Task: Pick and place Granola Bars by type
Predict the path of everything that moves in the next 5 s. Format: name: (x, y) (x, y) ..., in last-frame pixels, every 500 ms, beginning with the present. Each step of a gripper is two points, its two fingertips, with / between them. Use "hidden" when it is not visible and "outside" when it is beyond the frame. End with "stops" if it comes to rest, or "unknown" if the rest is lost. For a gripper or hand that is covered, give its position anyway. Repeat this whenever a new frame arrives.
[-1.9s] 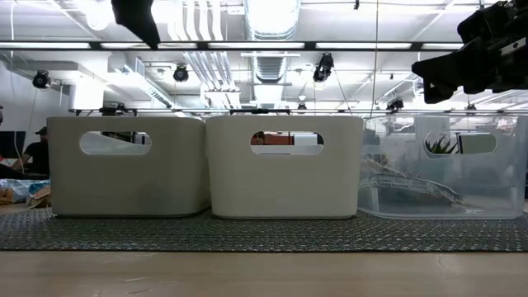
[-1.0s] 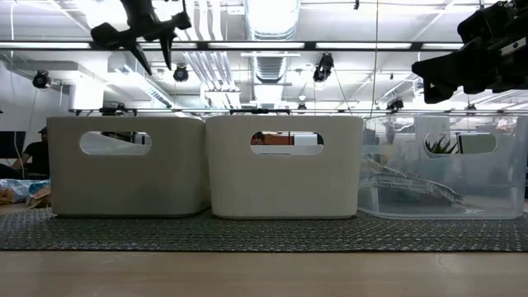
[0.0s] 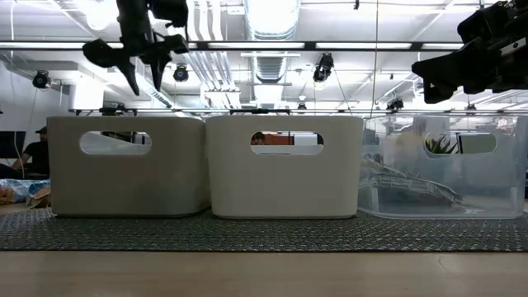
robot's left gripper: (137, 95)/(154, 91) (138, 116)/(156, 113) (133, 144)/(150, 141) (125, 163)/(144, 160) (131, 176)/(149, 173) (129, 188)/(148, 185) (128, 192)/(146, 190) (131, 192)/(149, 190) (129, 198)/(147, 197) (130, 198)/(144, 197) (133, 197)/(141, 197)

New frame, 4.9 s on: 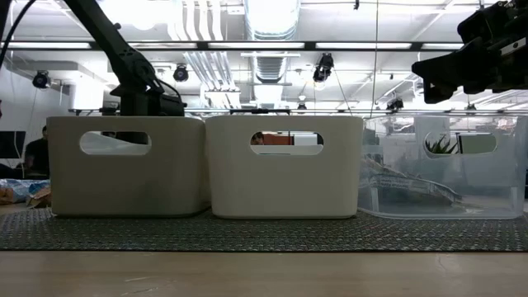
blue and purple granola bar: hidden hidden hidden hidden (230, 109) (253, 80) (266, 60) (271, 59) (277, 83) (278, 117) (276, 110)
robot's left gripper: (133, 198)/(141, 197) (144, 190)/(152, 189) (165, 175)/(172, 173) (195, 146)/(201, 143) (226, 107)/(231, 104) (252, 77)/(257, 71) (264, 53)/(270, 46) (270, 48)/(277, 40) (278, 71)/(287, 63) (282, 101)/(293, 93) (281, 96)/(292, 88)

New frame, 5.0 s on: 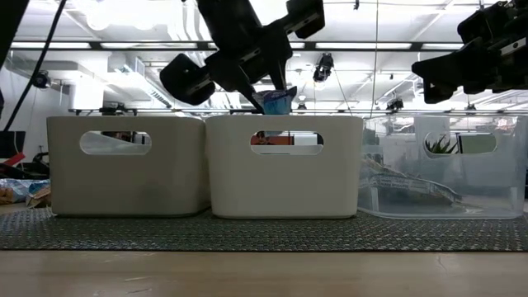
blue and purple granola bar: (276, 110) (266, 104) (271, 102) (274, 97) (284, 96) (276, 109) hidden hidden hidden hidden hidden
robot's left gripper: (281, 96)/(292, 88) (274, 91)/(282, 79) (276, 89)/(279, 78) (261, 93)/(261, 86) (282, 86)/(281, 79) (272, 92)/(272, 84) (272, 94)/(272, 84) (271, 83)/(271, 83) (241, 60)/(241, 60) (243, 67)/(243, 67) (235, 68)/(235, 68)

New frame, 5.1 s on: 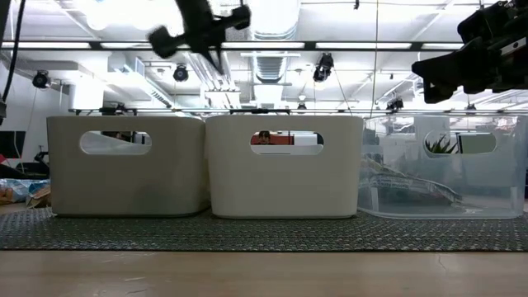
robot's left gripper: (223, 68)/(223, 68) (165, 72)/(165, 72) (132, 102)/(133, 102) (132, 128)/(132, 128) (139, 138)/(139, 138) (128, 151)/(128, 151) (114, 160)/(114, 160) (116, 159)/(116, 159) (113, 159)/(121, 159) stops

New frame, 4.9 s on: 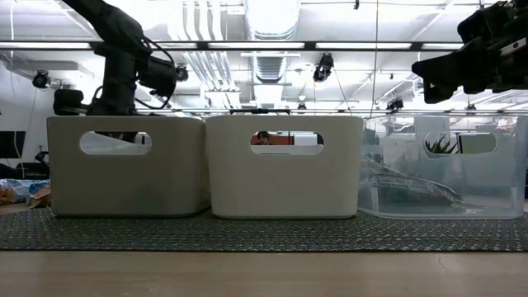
robot's left gripper: (110, 160)/(124, 160) (113, 160)/(126, 160) (116, 161)/(129, 161) (117, 165)/(129, 165) (112, 174)/(124, 174) (113, 180)/(126, 179) (113, 185)/(126, 184) (113, 189)/(126, 187) (111, 191)/(124, 189) (113, 194)/(126, 193) (123, 193)/(129, 193)

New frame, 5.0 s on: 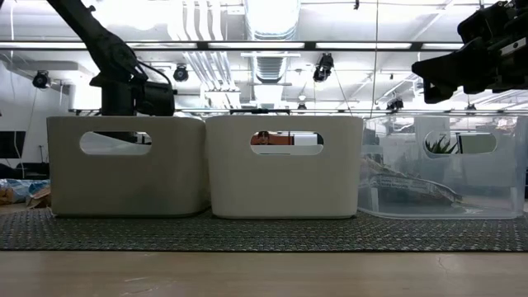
light blue granola bar: hidden hidden hidden hidden (235, 85) (272, 54) (294, 28) (310, 4) (293, 37) (262, 62) (272, 68)
robot's left gripper: (123, 193)/(129, 193) (125, 193)/(130, 193) (138, 185)/(141, 184) (177, 149)/(180, 148) (226, 97)/(229, 95) (266, 46)/(268, 43) (308, 14)/(311, 9) outside (300, 16)/(301, 9) (261, 50)/(259, 45) (273, 54)/(271, 50)

